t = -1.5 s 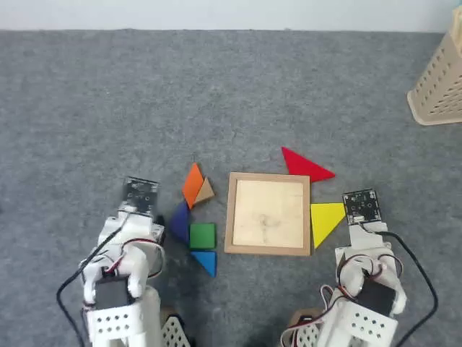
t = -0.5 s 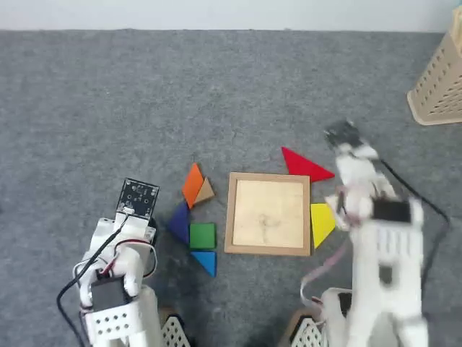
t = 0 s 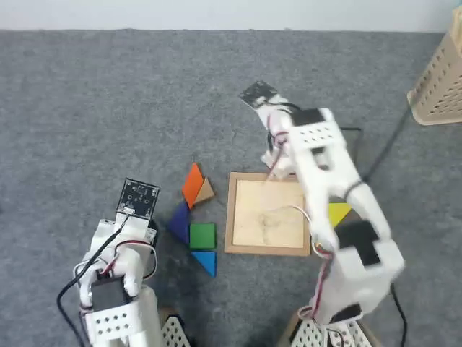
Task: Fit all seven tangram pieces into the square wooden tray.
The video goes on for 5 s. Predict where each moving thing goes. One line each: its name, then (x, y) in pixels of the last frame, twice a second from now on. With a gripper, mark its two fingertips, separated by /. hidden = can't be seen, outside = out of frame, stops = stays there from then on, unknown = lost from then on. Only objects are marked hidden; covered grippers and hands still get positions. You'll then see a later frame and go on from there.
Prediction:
red large triangle: hidden hidden (342, 176) (343, 181) (344, 180) (343, 176) (344, 177) (345, 176) (349, 170) (353, 164) (351, 161)
right gripper: (287, 155)/(295, 150) (321, 157)/(329, 155) (354, 159)/(363, 160) (331, 159)/(354, 158) (326, 176)/(357, 179) (326, 169)/(356, 179) (330, 159)/(357, 173) (330, 162)/(357, 176) (335, 160)/(361, 171) (340, 155)/(364, 162) (341, 146)/(366, 154)

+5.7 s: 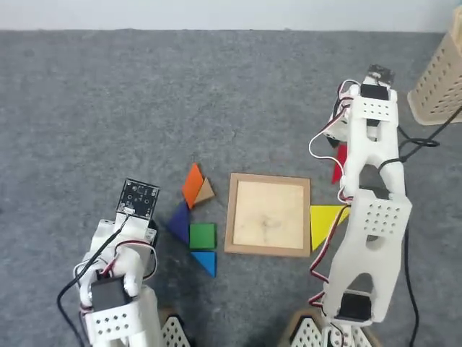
red large triangle: (350, 160) (351, 164) (352, 168) (335, 169) (282, 173) (263, 189) (269, 201) (268, 211) (269, 202) (269, 192) (269, 192)
right gripper: (334, 147)/(362, 155) (339, 156)/(360, 163) (343, 165)/(357, 171) (328, 167)/(339, 171) (279, 176)/(288, 172) (262, 194)/(266, 184) (266, 205)/(269, 194) (265, 212)/(269, 200) (267, 204)/(273, 191) (266, 191)/(274, 180) (310, 185)/(322, 182)

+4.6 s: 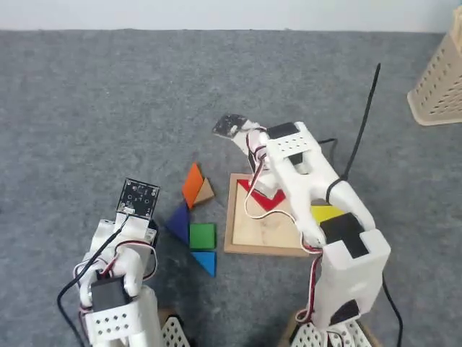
yellow large triangle: (326, 220) (326, 220) (326, 220) (326, 221) (327, 222) (335, 219) (346, 215) stops
right gripper: (265, 190)/(274, 179) (321, 184)/(334, 182) (323, 201)/(340, 202) (323, 199)/(341, 201) (326, 202)/(343, 204) (336, 213)/(349, 214) (335, 195)/(359, 201) (328, 199)/(359, 204) (329, 201)/(359, 207) (332, 205)/(360, 212) (331, 214)/(359, 219)

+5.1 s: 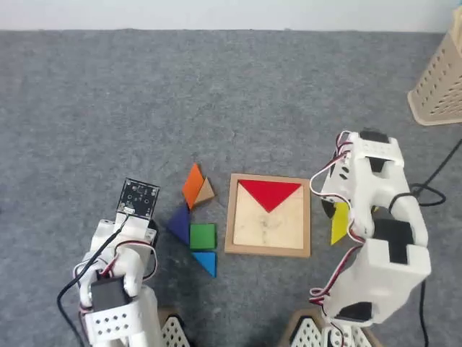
yellow large triangle: (348, 218) (357, 207) (357, 189) (359, 186) (362, 183) (366, 179) (365, 174) (365, 174) (351, 189) (346, 193) (347, 193)
right gripper: (331, 218)/(358, 222) (339, 210)/(365, 215) (345, 187)/(369, 185) (335, 186)/(367, 186) (336, 185)/(368, 187) (349, 181)/(374, 185) (347, 160)/(371, 167) (341, 159)/(365, 163) (329, 179)/(353, 177) (326, 184)/(352, 188) (328, 188)/(356, 195)

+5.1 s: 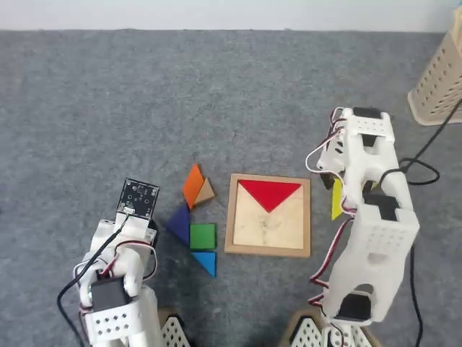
yellow large triangle: (347, 193) (351, 191) (353, 190) (354, 189) (341, 189) (305, 191) (269, 193) (247, 207) (247, 212) stops
right gripper: (328, 189)/(357, 197) (333, 181)/(358, 195) (338, 179)/(359, 193) (342, 179)/(358, 191) (331, 180)/(344, 189) (296, 184)/(309, 188) (262, 187)/(273, 187) (240, 204)/(251, 201) (230, 209)/(249, 204) (239, 198)/(258, 194) (246, 197)/(262, 193)

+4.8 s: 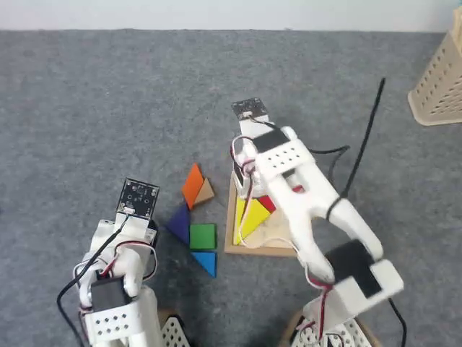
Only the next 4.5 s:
left gripper: (130, 213)/(139, 215) (130, 213)/(139, 215) (130, 213)/(139, 215) (113, 202)/(128, 207) (127, 194)/(146, 200) (151, 188)/(171, 193) (175, 181)/(196, 187) (197, 180)/(216, 187) (218, 181)/(234, 188) (239, 181)/(253, 190)
right gripper: (245, 194)/(261, 190) (249, 202)/(264, 196) (246, 196)/(261, 190) (320, 189)/(333, 186) (345, 199)/(357, 196) (352, 212)/(364, 210) (360, 226)/(371, 224) stops

